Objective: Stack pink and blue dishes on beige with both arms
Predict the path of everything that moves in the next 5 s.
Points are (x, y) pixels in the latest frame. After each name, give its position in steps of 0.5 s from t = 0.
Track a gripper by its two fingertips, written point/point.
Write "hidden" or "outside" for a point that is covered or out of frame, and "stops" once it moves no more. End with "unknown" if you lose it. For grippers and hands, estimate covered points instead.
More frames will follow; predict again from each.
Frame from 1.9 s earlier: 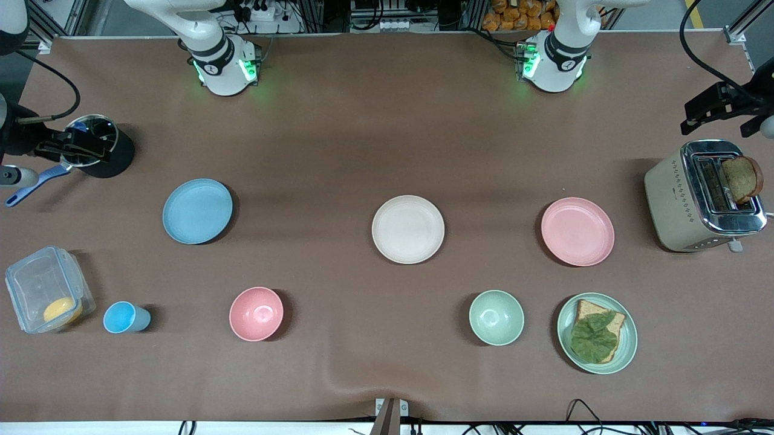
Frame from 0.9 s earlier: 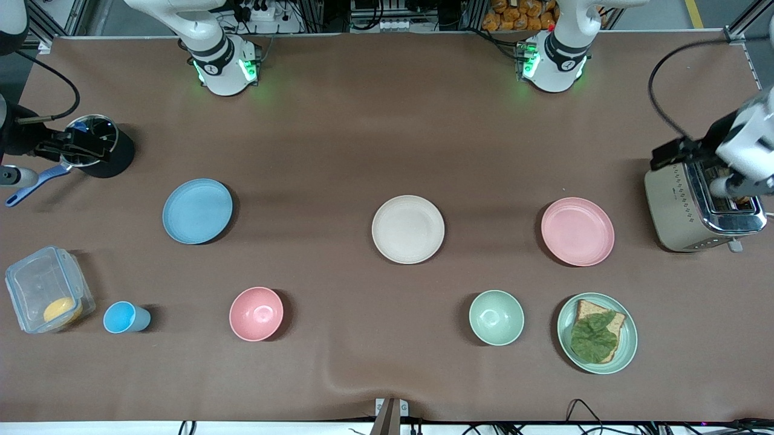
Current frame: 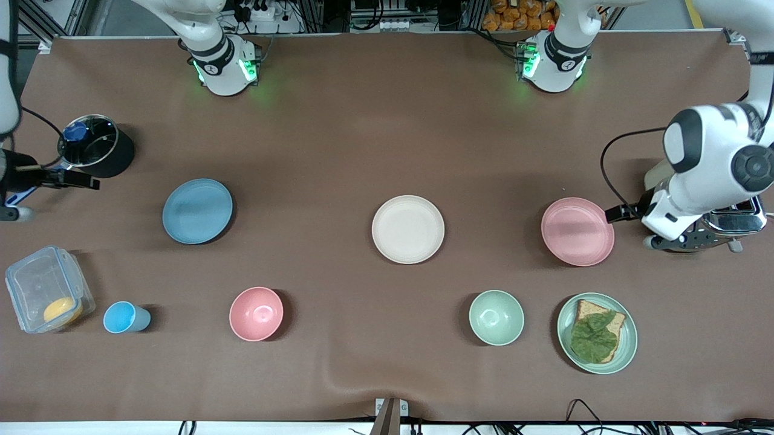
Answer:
pink plate: (577, 231) (577, 231) (577, 231) (577, 231) (577, 231) (575, 241) (553, 244) (508, 237) (462, 231) (438, 228) (419, 227)
robot's left gripper: (609, 222)/(645, 217) (610, 237)/(642, 231) (605, 240)/(635, 233) (596, 239)/(626, 232) (594, 238)/(620, 231) (601, 237)/(612, 234) (597, 240)/(600, 240) (553, 237)/(555, 237) (493, 227)/(495, 227) (466, 224)/(467, 224) (447, 223)/(448, 223)
robot's right gripper: (64, 186)/(99, 186) (126, 204)/(152, 201) (152, 214)/(176, 209) (166, 213)/(179, 210) (173, 210)/(173, 210) (161, 212)/(162, 211) (157, 213)/(158, 213) (157, 214)/(157, 214) (157, 214)/(158, 214) (162, 214)/(163, 214) (169, 214)/(169, 214)

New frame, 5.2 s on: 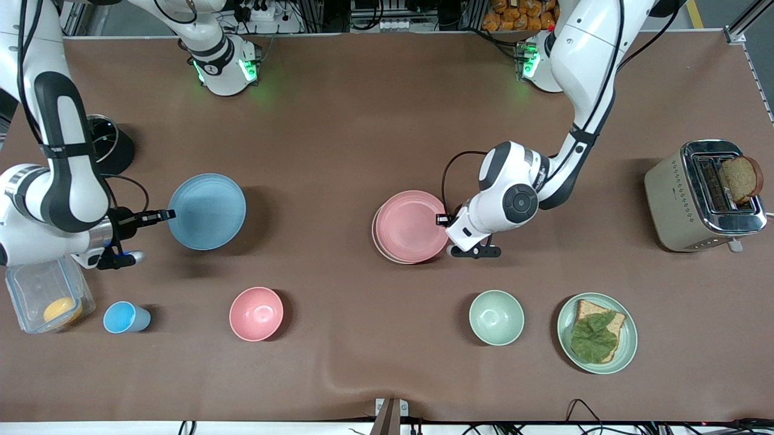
blue plate: (207, 211) (253, 217) (299, 221) (347, 220) (391, 220) (406, 218) (410, 222) stops
robot's left gripper: (446, 224)/(447, 224) (443, 225)/(445, 225) (432, 227)/(449, 227) (545, 215)/(588, 212) (634, 171)/(684, 165) (663, 161)/(710, 154) (670, 160)/(719, 152) stops
robot's right gripper: (173, 213)/(173, 213) (216, 215)/(217, 215) (263, 216)/(264, 216) (312, 217)/(313, 217) (356, 212)/(357, 212) (373, 212)/(373, 212) (377, 214)/(378, 214) (363, 222)/(385, 223) (269, 233)/(298, 239) (153, 236)/(185, 240) (91, 212)/(131, 214)

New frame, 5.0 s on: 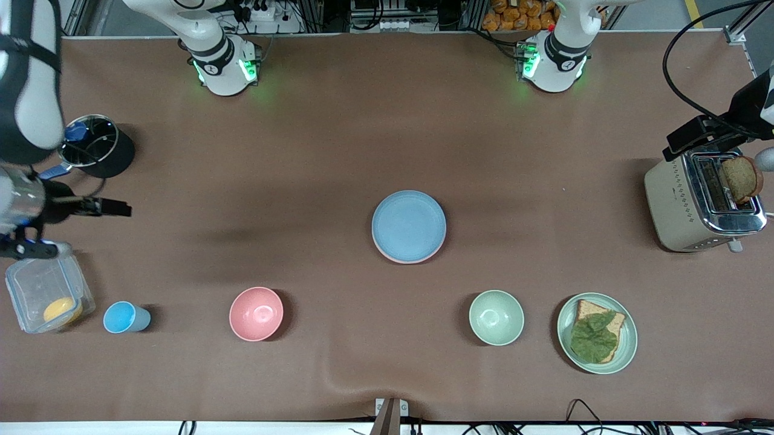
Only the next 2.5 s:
robot's right gripper: (88, 210)/(128, 212) (58, 164)/(102, 165) (62, 165)/(107, 166) stops

